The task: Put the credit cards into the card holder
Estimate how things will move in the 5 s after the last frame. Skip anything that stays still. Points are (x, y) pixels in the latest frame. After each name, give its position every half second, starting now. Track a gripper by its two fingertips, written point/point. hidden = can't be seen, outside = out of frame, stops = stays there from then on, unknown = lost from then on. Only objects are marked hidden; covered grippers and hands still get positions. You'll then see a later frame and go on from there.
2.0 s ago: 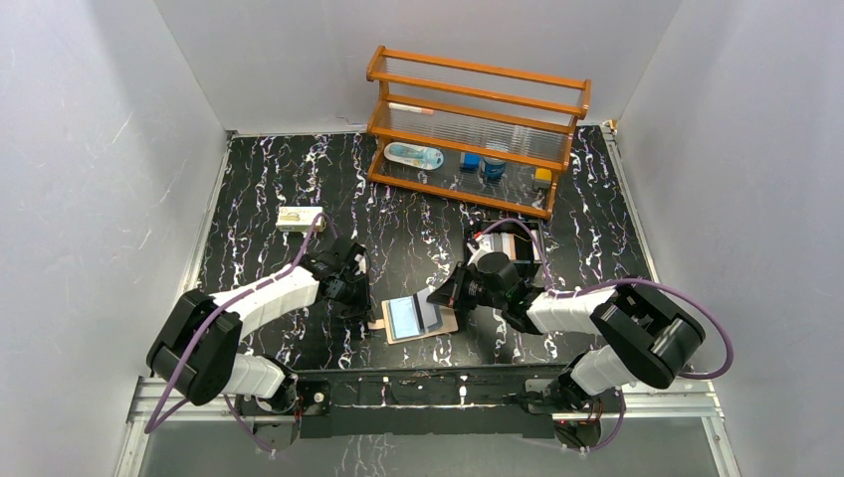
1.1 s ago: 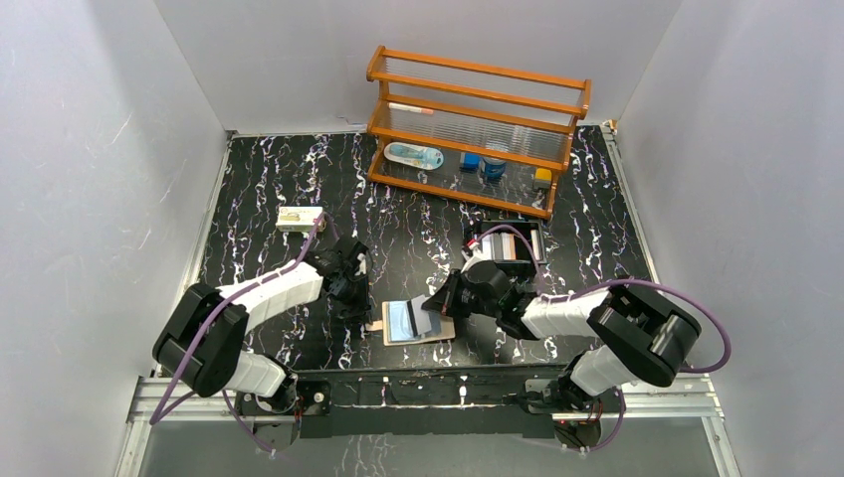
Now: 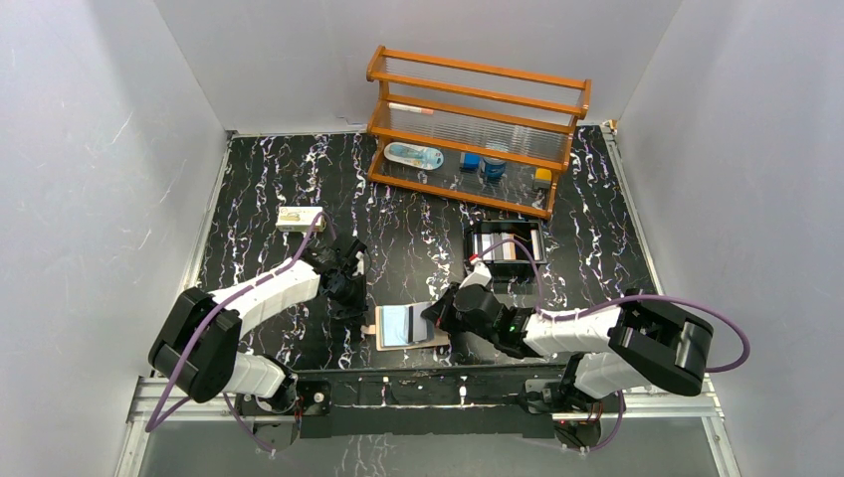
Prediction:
robot's left gripper: (366, 324)/(368, 324) (369, 326)/(371, 326) (373, 327)/(375, 327) (378, 328)/(380, 328) (380, 329)/(381, 328) (379, 330)/(381, 329) (380, 327)/(382, 327) (383, 327)/(385, 326) (386, 325)/(388, 325) (392, 325)/(394, 324) (398, 325)/(399, 324)
robot's right gripper: (423, 313)/(423, 313) (420, 313)/(420, 313) (416, 315)/(420, 316) (410, 320)/(417, 321) (410, 320)/(419, 321) (407, 322)/(418, 323) (430, 322)/(455, 324) (434, 322)/(460, 329) (421, 321)/(442, 326) (397, 316)/(416, 319) (411, 319)/(413, 319)

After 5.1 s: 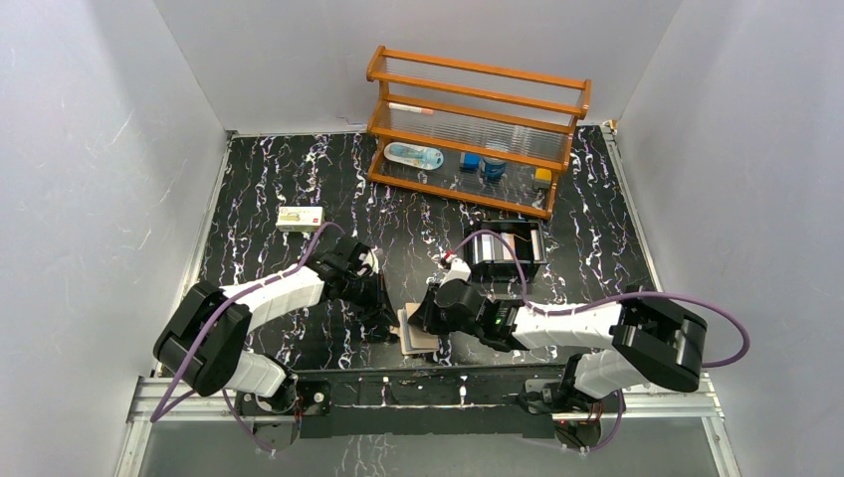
robot's left gripper: (398, 325)/(399, 324) (397, 326)/(405, 323) (396, 324)/(405, 320) (397, 322)/(406, 318) (401, 314)/(411, 311) stops
robot's right gripper: (410, 319)/(413, 319) (413, 322)/(414, 322) (408, 324)/(415, 324) (397, 326)/(405, 326) (395, 325)/(406, 324) (389, 326)/(398, 326) (391, 328)/(400, 327) (394, 328)/(405, 327) (393, 326)/(407, 324) (396, 327)/(406, 325) (402, 327)/(402, 327)

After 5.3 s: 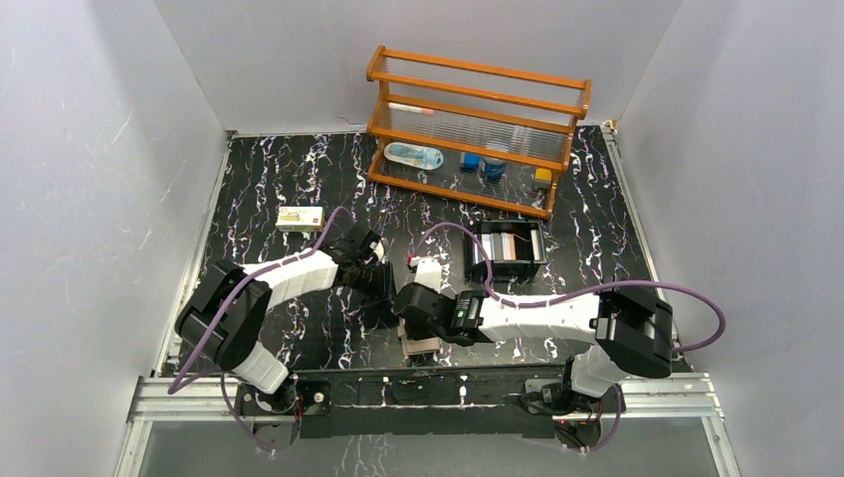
robot's left gripper: (393, 314)/(401, 312) (392, 316)/(400, 314) (404, 302)/(412, 300) (410, 308)/(418, 306) (409, 307)/(417, 305) (408, 307)/(415, 306) (408, 307)/(415, 306) (407, 308)/(414, 306) (406, 308)/(413, 306) (401, 310)/(409, 308) (378, 253)/(397, 250)
robot's right gripper: (408, 326)/(408, 326) (417, 326)/(417, 326) (421, 324)/(421, 324) (424, 322)/(424, 322) (423, 322)/(423, 322) (421, 321)/(421, 321) (423, 325)/(423, 325) (424, 324)/(424, 324) (424, 324)/(424, 324) (421, 324)/(421, 324) (406, 299)/(440, 296)

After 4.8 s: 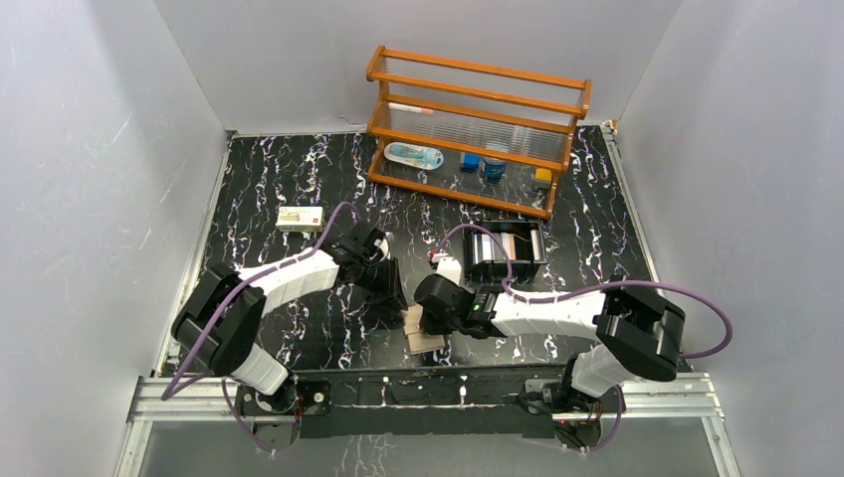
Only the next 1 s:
robot's left gripper: (399, 309)/(407, 307) (355, 229)/(386, 226) (312, 242)/(353, 238)
robot's right gripper: (422, 324)/(424, 324) (414, 282)/(449, 279) (484, 251)/(518, 254)

